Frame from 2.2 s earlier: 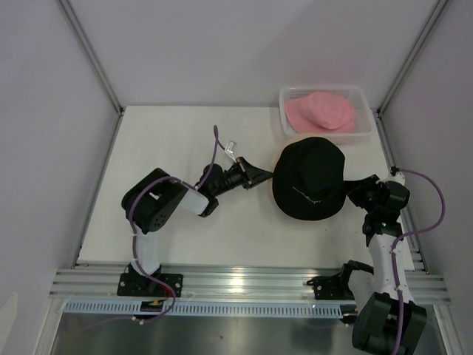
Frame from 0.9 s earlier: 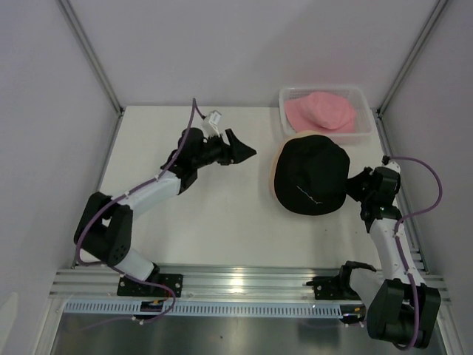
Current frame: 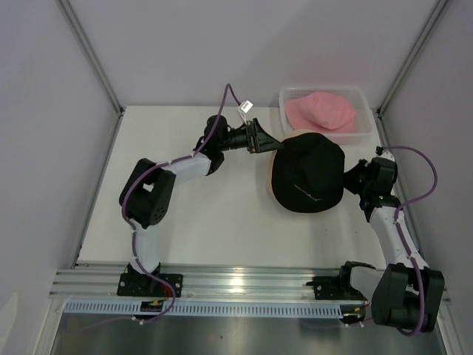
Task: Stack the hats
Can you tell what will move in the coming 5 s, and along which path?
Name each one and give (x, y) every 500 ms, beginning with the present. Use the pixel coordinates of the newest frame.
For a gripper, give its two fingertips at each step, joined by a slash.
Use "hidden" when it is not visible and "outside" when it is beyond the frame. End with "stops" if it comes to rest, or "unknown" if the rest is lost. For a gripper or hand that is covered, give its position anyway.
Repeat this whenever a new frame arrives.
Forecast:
black bucket hat: (307, 173) (307, 173) (307, 173) (304, 174) (302, 175) (300, 176) stops
beige bucket hat: (305, 169) (304, 169) (304, 170) (302, 172) (300, 174) (298, 175) stops
robot's left gripper: (278, 146)/(284, 145) (281, 148)/(285, 146) (285, 148)/(285, 148) (279, 154)/(279, 154) (274, 158)/(274, 158) (271, 162)/(271, 162) (261, 173)/(265, 173) (235, 148)/(253, 149) (226, 128)/(247, 136) (218, 127)/(240, 133) (220, 103)/(245, 106)
robot's right gripper: (341, 176)/(341, 176) (340, 175)/(340, 175) (339, 175)/(339, 175) (338, 172)/(338, 172) (337, 171)/(337, 171) (333, 166)/(333, 167) (350, 132)/(369, 143) (364, 109)/(386, 121) (356, 102)/(375, 114) (355, 111)/(377, 121) (352, 112)/(372, 125)

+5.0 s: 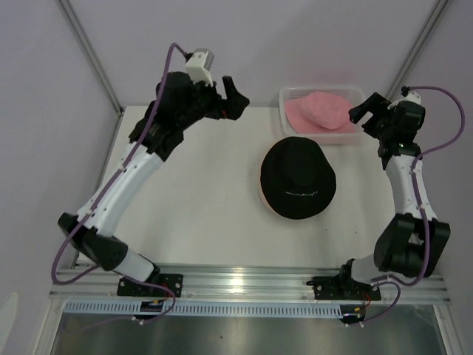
pink bucket hat: (321, 113) (321, 113) (321, 114) (320, 114) (316, 114) (316, 102) (309, 80) (304, 91) (305, 112) (305, 125) (302, 139)
robot's left gripper: (222, 97)/(248, 101) (220, 88)/(245, 90) (205, 96)/(230, 96) (205, 98)/(229, 97) (205, 102)/(229, 102) (203, 99)/(227, 99) (221, 74)/(242, 73) (257, 79)/(272, 80) (262, 100)/(276, 96) (276, 108)/(293, 97) (283, 118)/(283, 118)
robot's right gripper: (351, 111)/(371, 123) (342, 89)/(359, 100) (328, 106)/(345, 116) (320, 98)/(336, 109) (307, 107)/(317, 111) (322, 86)/(322, 86) (332, 44)/(332, 44) (313, 87)/(313, 87) (323, 99)/(323, 99) (320, 104)/(320, 104) (314, 119)/(314, 119)

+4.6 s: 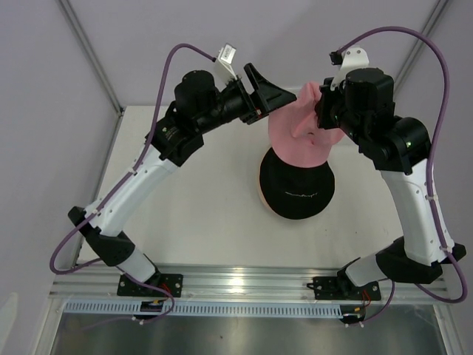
pink bucket hat: (305, 127) (301, 143) (292, 166) (295, 168) (297, 171) stops
robot's left gripper: (280, 106)/(295, 96) (279, 127)/(279, 127) (262, 158)/(262, 158) (270, 155)/(270, 155) (270, 159)/(270, 159) (272, 157)/(274, 157) (274, 156)/(276, 155) (251, 155)/(263, 153) (247, 177)/(262, 170) (258, 169)/(261, 167) (258, 171)/(264, 169)
robot's right gripper: (318, 106)/(318, 106) (309, 126)/(312, 125) (335, 123)/(371, 128) (354, 137)/(372, 156) (333, 163)/(339, 182) (356, 139)/(365, 160) (338, 152)/(345, 172) (338, 142)/(349, 160) (325, 139)/(338, 155) (337, 150)/(349, 166) (332, 165)/(340, 181)

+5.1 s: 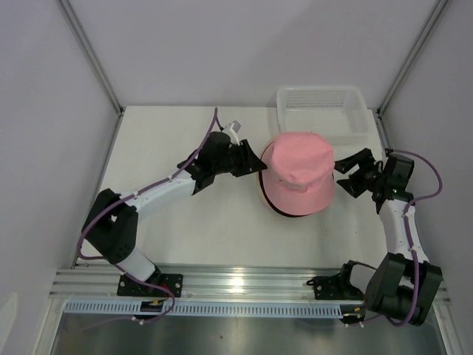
pink bucket hat: (298, 173) (299, 173) (299, 173) (298, 173) (298, 172) (298, 173) (299, 173) (299, 174) (293, 174) (287, 173) (286, 173)
robot's left gripper: (259, 169)/(266, 167) (263, 169)/(269, 167) (249, 164)/(260, 161) (252, 152)/(261, 150) (257, 155)/(265, 152) (259, 161)/(266, 157) (263, 165)/(267, 161) (266, 162)/(266, 162) (261, 162)/(261, 162) stops
robot's right gripper: (330, 164)/(338, 180) (328, 159)/(329, 170) (332, 168)/(332, 168) (328, 165)/(328, 165) (325, 166)/(325, 166) (325, 167)/(325, 167) (321, 169)/(321, 169) (322, 171)/(322, 171) (332, 167)/(332, 167) (328, 165)/(333, 171) (326, 170)/(332, 178)

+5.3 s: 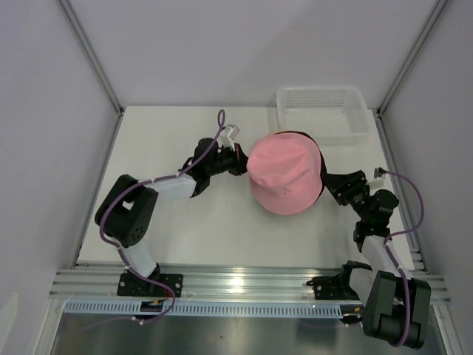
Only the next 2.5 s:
robot's right gripper: (322, 173)/(326, 181) (332, 166)/(338, 173) (319, 169)/(323, 176) (320, 172)/(320, 172) (327, 174)/(327, 174) (321, 168)/(322, 169)

